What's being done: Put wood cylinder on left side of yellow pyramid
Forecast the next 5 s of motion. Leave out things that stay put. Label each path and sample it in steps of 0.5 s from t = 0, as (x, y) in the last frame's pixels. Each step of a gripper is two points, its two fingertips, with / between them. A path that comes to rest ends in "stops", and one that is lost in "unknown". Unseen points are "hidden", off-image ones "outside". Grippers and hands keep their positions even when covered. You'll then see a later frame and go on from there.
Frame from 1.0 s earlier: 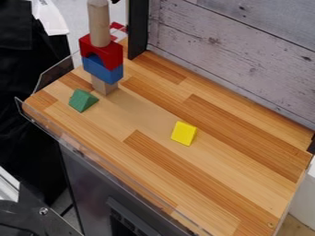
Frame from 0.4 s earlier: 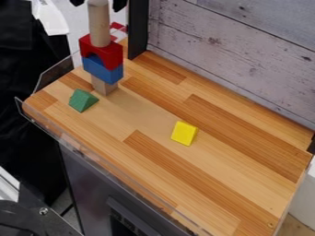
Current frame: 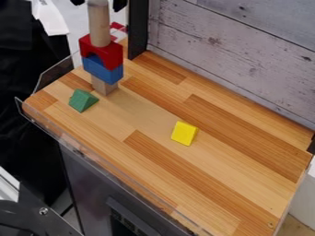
wooden cylinder: (98, 13) (98, 13) (98, 13) (97, 13) (98, 8) (116, 8) (155, 42) (169, 70) (163, 90) (160, 98) (156, 106)
black robot gripper: (77, 4)/(117, 10) (75, 10)/(114, 17) (79, 16)/(108, 20) (81, 18)/(106, 21) (81, 11)/(107, 15) (99, 12)/(125, 17) (140, 46)/(163, 53) (153, 73)/(176, 82) (148, 92)/(170, 101) (145, 100)/(166, 109) (142, 109)/(162, 117)

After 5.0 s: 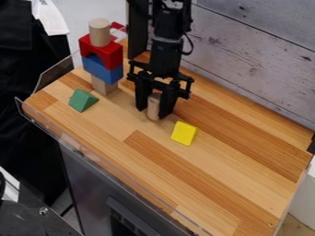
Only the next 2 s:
black robot gripper: (142, 109)/(162, 117) (137, 111)/(163, 120) (135, 104)/(170, 115) (122, 63)/(158, 75) (114, 38)/(150, 51)

